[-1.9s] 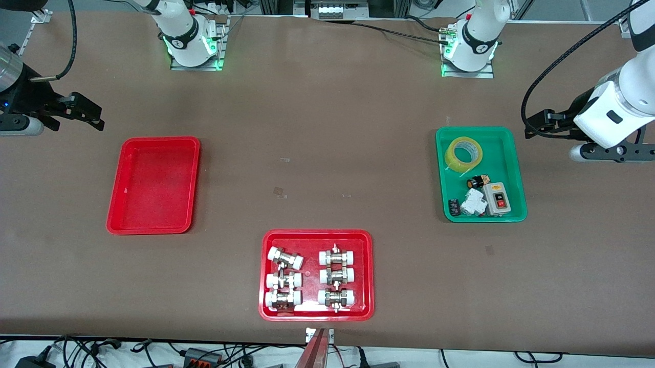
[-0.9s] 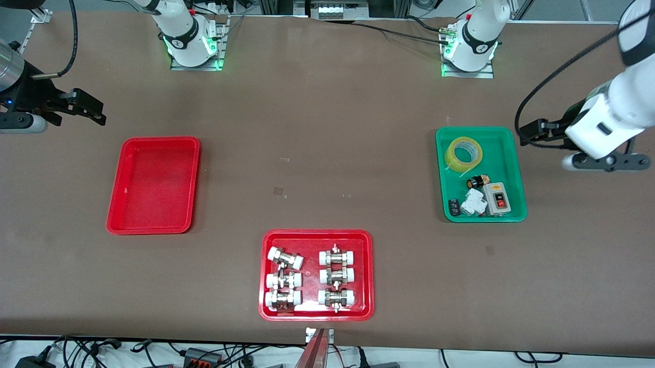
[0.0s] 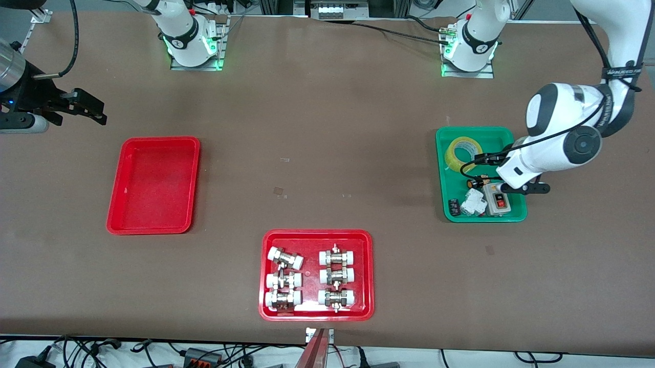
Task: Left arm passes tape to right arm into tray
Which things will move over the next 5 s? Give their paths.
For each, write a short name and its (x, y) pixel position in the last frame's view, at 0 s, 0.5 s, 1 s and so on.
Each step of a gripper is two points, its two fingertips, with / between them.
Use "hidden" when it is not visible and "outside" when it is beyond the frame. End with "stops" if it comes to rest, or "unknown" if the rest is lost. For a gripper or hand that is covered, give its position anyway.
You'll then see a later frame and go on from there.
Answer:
yellow tape roll: (464, 154) (464, 154) (464, 154) (464, 154) (463, 154) (465, 151) (453, 147) (410, 149) (365, 158) (321, 167) (306, 171)
robot's left gripper: (477, 162)/(506, 162) (468, 153)/(495, 153) (463, 153)/(489, 153) (464, 152)/(484, 152) (471, 153)/(477, 153) (475, 150)/(480, 150) (476, 149)/(482, 150) (424, 145)/(431, 147) (373, 152)/(379, 155) (331, 167)/(338, 169) (318, 170)/(324, 172)
robot's right gripper: (62, 122)/(103, 121) (64, 122)/(105, 121) (64, 122)/(105, 121) (64, 122)/(105, 121) (65, 122)/(105, 121) (65, 122)/(105, 121) (65, 122)/(105, 121) (65, 122)/(105, 121) (71, 124)/(111, 123) (94, 135)/(131, 132) (154, 143)/(179, 136)

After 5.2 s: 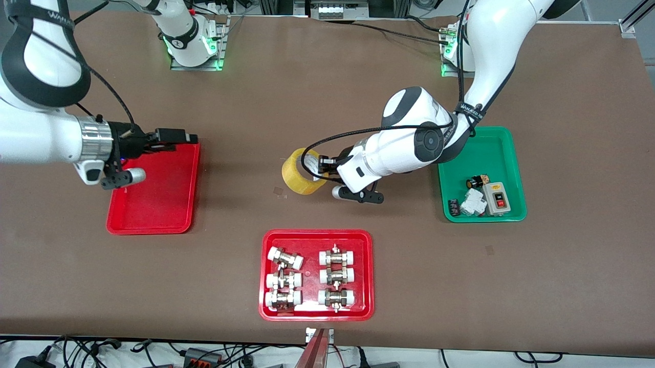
yellow tape roll: (304, 172) (293, 178) (291, 180) (289, 181) (288, 183) (287, 185) (261, 188) (229, 185) (197, 180) (171, 176) (169, 180)
robot's left gripper: (318, 171)/(324, 172) (306, 177)/(312, 178) (299, 179)/(305, 180) (299, 179)/(305, 179) (299, 180)/(305, 180) (296, 181)/(307, 182) (328, 192)/(357, 191) (388, 174)/(417, 174) (441, 163)/(472, 168) (496, 143)/(529, 152) (508, 138)/(544, 145)
robot's right gripper: (175, 146)/(196, 139) (215, 172)/(230, 161) (242, 188)/(258, 175) (262, 195)/(281, 182) (271, 194)/(284, 184) (272, 194)/(283, 186) (251, 198)/(262, 191) (185, 191)/(192, 182) (162, 186)/(166, 177) (159, 183)/(162, 174) (147, 191)/(154, 175)

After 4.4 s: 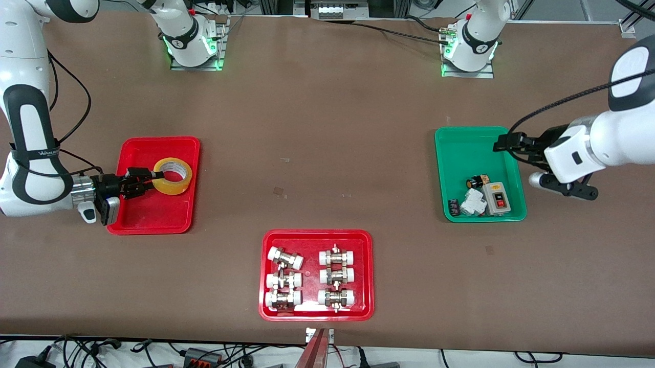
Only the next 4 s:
robot's left gripper: (494, 148)/(526, 158) (505, 137)/(541, 145) (517, 135)/(553, 140) (549, 140)/(589, 136) (549, 137)/(591, 136) (547, 137)/(589, 137) stops
robot's right gripper: (160, 183)/(163, 174) (151, 188)/(156, 174) (134, 201)/(145, 181) (110, 204)/(129, 181) (93, 183)/(123, 164) (84, 141)/(122, 132) (82, 118)/(121, 114) (73, 115)/(112, 115) (64, 114)/(105, 116)

